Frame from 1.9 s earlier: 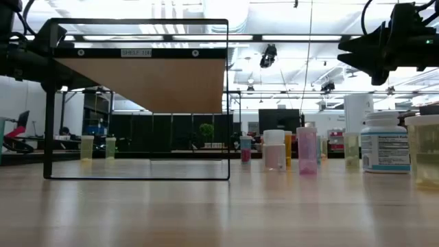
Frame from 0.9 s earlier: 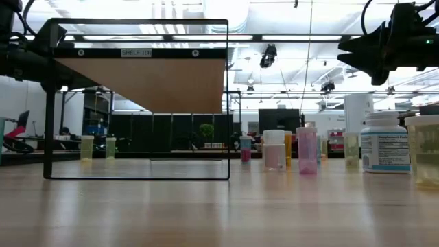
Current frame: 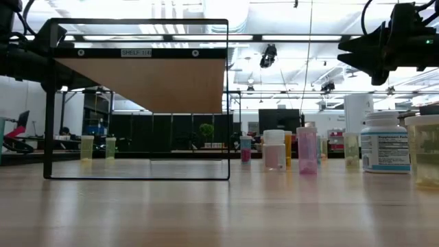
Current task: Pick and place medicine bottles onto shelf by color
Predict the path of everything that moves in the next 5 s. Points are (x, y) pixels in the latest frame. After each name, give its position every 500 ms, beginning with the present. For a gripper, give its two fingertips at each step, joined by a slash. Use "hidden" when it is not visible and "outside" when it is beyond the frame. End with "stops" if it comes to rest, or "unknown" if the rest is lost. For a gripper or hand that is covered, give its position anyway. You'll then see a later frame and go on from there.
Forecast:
robot's left gripper: (111, 87)/(111, 87) (111, 87)/(111, 87) (111, 86)/(111, 86) (102, 31)/(102, 31) (97, 6)/(97, 6) outside outside (98, 66)/(98, 66) (97, 101)/(97, 101) (91, 122)/(98, 121) (84, 133)/(99, 134)
robot's right gripper: (335, 57)/(334, 64) (334, 56)/(335, 66) (334, 53)/(335, 67) (343, 10)/(339, 27) outside outside outside stops

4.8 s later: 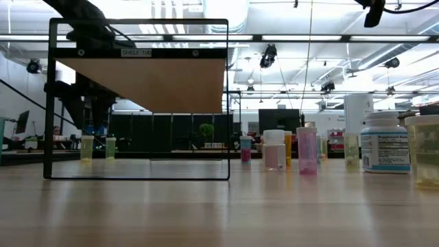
pale yellow pill bottle: (86, 148) (86, 148) (86, 148) (84, 145) (101, 85) hidden hidden hidden hidden hidden hidden
robot's left gripper: (84, 129)/(99, 130) (82, 139)/(97, 141) (86, 139)/(95, 139) (86, 135)/(93, 135) (100, 75)/(105, 74) (149, 58)/(154, 56) (156, 75)/(159, 75) (164, 75)/(168, 75) (164, 80)/(167, 81) (163, 81)/(167, 82) (162, 85)/(167, 86)

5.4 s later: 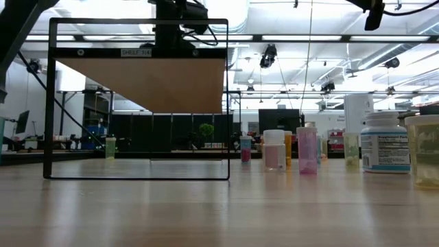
orange pill bottle: (283, 149) (283, 149) (283, 149) (283, 149) (283, 149) (283, 149) (283, 149) (280, 125) (277, 102) (234, 53) hidden
robot's left gripper: (160, 83)/(168, 85) (161, 56)/(169, 54) outside outside outside outside outside outside outside outside outside
robot's right gripper: outside/(319, 2) (296, 6)/(299, 21) (289, 44)/(298, 52) (288, 74)/(303, 81) (287, 95)/(316, 100) (267, 114)/(296, 118) (265, 135)/(293, 136) (272, 140)/(290, 140) (271, 91)/(286, 95) (225, 38)/(238, 47) (204, 59)/(217, 65)

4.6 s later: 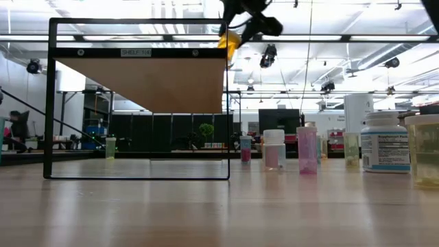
robot's left gripper: outside outside outside outside outside outside (120, 40)/(131, 34) (107, 88)/(117, 88) (104, 118)/(113, 118) (105, 131)/(119, 131) (107, 142)/(121, 142)
robot's right gripper: (221, 38)/(234, 47) (205, 61)/(218, 68) (204, 64)/(217, 70) (200, 64)/(219, 72) (222, 26)/(234, 36) (244, 3)/(244, 3) outside outside stops

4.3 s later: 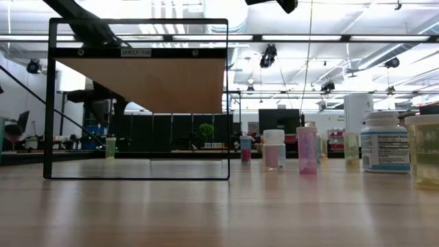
pale yellow pill bottle: (110, 148) (110, 148) (109, 148) (109, 137) (117, 72) (145, 32) hidden hidden hidden hidden hidden
robot's left gripper: (107, 127)/(121, 126) (109, 137)/(123, 137) (109, 141)/(119, 141) (108, 133)/(115, 133) (110, 64)/(117, 63) (133, 8)/outside (157, 58)/(162, 55) (147, 66)/(151, 65) (146, 68)/(151, 68) (146, 69)/(151, 69) (145, 75)/(150, 75)

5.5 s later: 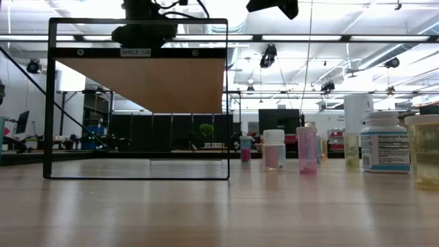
orange pill bottle: (267, 148) (267, 148) (267, 148) (267, 148) (267, 148) hidden (247, 74) hidden hidden hidden hidden
robot's left gripper: (143, 76)/(151, 76) (141, 46)/(150, 42) (154, 7)/outside (147, 3)/outside stops
robot's right gripper: (247, 8)/(247, 8) (261, 45)/(261, 45) (265, 101)/(268, 102) (260, 124)/(279, 127) (262, 137)/(281, 138) (265, 137)/(278, 137) (248, 71)/(258, 76) (214, 50)/(224, 57) (209, 77)/(219, 82) (207, 81)/(218, 85) (201, 73)/(218, 80)

